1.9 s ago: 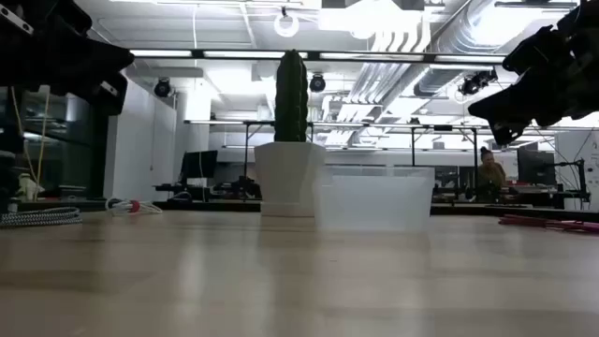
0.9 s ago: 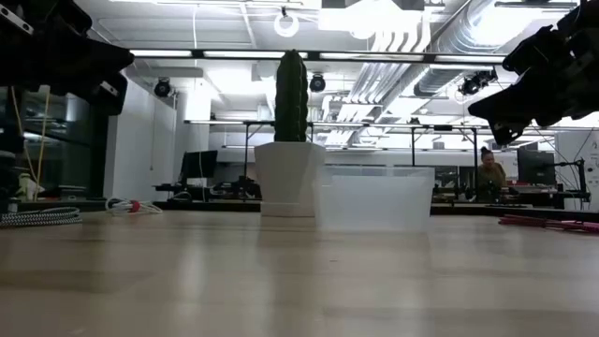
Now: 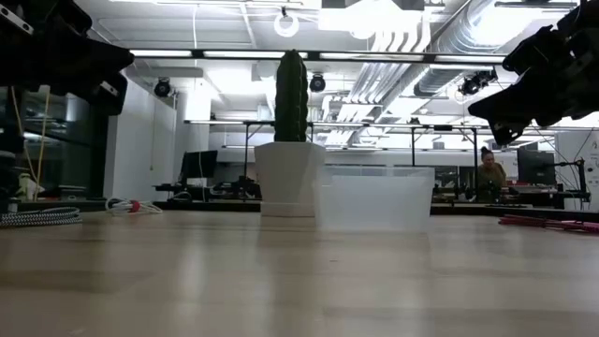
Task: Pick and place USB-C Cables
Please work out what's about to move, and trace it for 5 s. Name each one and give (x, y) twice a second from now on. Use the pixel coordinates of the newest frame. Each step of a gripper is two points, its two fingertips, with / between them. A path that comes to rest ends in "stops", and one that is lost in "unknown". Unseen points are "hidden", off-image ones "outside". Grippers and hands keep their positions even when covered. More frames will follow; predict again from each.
robot's left gripper: (130, 57)/(130, 57) (130, 57)/(130, 57) (130, 57)/(130, 57) (130, 57)/(130, 57) (130, 57)/(130, 57) (130, 57)/(130, 57) (130, 57)/(130, 57) (150, 17)/(149, 16) (163, 92)/(176, 94) (133, 174)/(151, 178) (121, 203)/(141, 209)

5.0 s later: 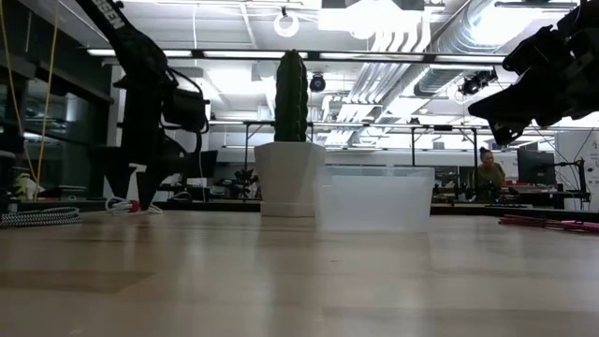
white coiled cable with red tie: (134, 206) (134, 206) (153, 180) (177, 137) (206, 55) (225, 13) (230, 28) (239, 35) (261, 33) (298, 60) (351, 106)
robot's left gripper: (121, 203)/(141, 209) (124, 208)/(142, 213) (130, 208)/(131, 208) (206, 122)/(206, 122) outside (235, 17)/(235, 16) (239, 27)/(239, 26) (246, 36)/(246, 35) (270, 36)/(269, 34) (287, 49)/(288, 48) (353, 116)/(353, 117)
robot's right gripper: (469, 112)/(469, 112) (469, 112)/(469, 112) (469, 112)/(469, 112) (469, 112)/(469, 112) (469, 112)/(469, 112) (469, 112)/(469, 112) (468, 111)/(468, 111) (460, 15)/(460, 15) (376, 51)/(375, 65) (364, 21)/(357, 43) outside

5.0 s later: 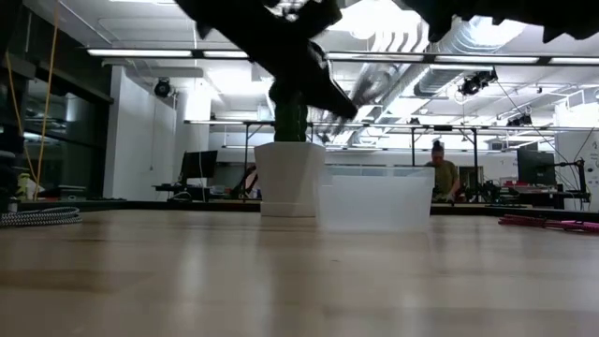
white coiled cable with red tie: (351, 106) (365, 139) (371, 164) (366, 176) (365, 178) (364, 185) (361, 212) stops
robot's left gripper: (353, 116)/(353, 117) (352, 160)/(351, 161) (363, 177)/(363, 178) (357, 183)/(355, 185) (356, 184)/(353, 187) (358, 182)/(351, 189) (364, 171)/(351, 186) (359, 147)/(346, 167) (339, 66)/(336, 72) (263, 7)/outside (242, 5)/outside
robot's right gripper: outside outside outside outside outside outside outside outside outside outside outside/(395, 9)

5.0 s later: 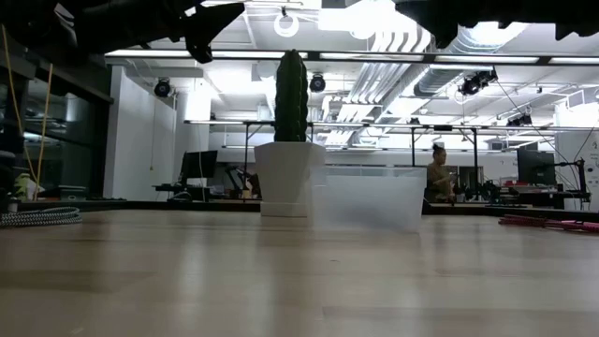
red coiled cable: (551, 224) (551, 224) (551, 224) (551, 224) (551, 224) (551, 224) (547, 224) (475, 166) (412, 57) (398, 36) (398, 36)
robot's right gripper: outside/(395, 9) (395, 16)/(396, 36) (398, 53)/(406, 70) (504, 173)/(523, 167) (525, 220)/(546, 214) (533, 231)/(554, 227) (535, 227)/(537, 227) (464, 161)/(464, 161) (397, 38)/(397, 38) (392, 29)/(392, 29) (392, 29)/(392, 29)

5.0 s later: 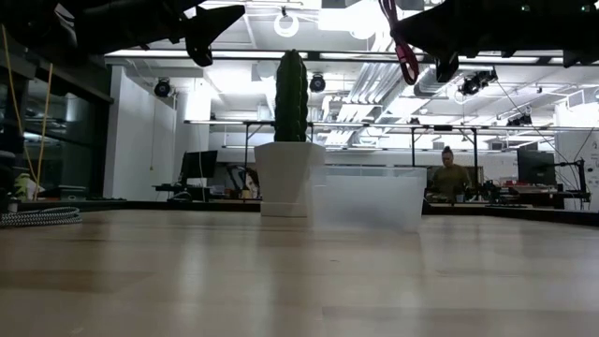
red coiled cable: (398, 36) (398, 36) (398, 37) (393, 36) (367, 109) (356, 166) (358, 192) (359, 203) stops
robot's right gripper: (392, 29)/(392, 29) (392, 29)/(392, 30) (392, 32)/(392, 32) (391, 31)/(391, 31) (341, 111)/(341, 111) (349, 169)/(349, 169) (349, 181)/(353, 182) (344, 177)/(352, 177) (398, 140)/(409, 135) (417, 63)/(416, 77) (426, 55)/(422, 70)

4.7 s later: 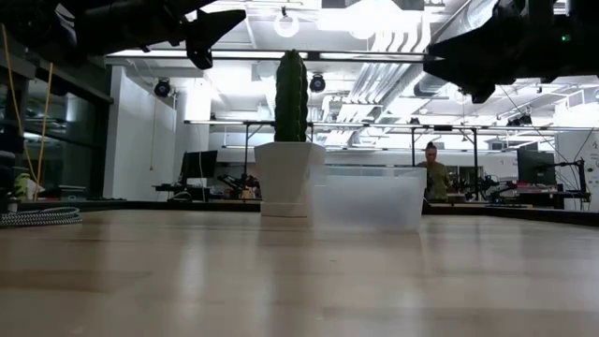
black and white braided cable: (34, 217) (34, 217) (34, 217) (34, 217) (34, 217) (34, 217) (34, 217) (52, 200) (142, 111) (233, 23) (274, 16)
robot's left gripper: (244, 11)/outside (244, 12)/outside (244, 12)/outside (244, 12)/outside (257, 55)/(254, 36) (97, 146)/(95, 139) (6, 208)/(10, 210) outside/(4, 230) (31, 207)/(30, 207) (249, 2)/(249, 2) (274, 25)/(274, 25)

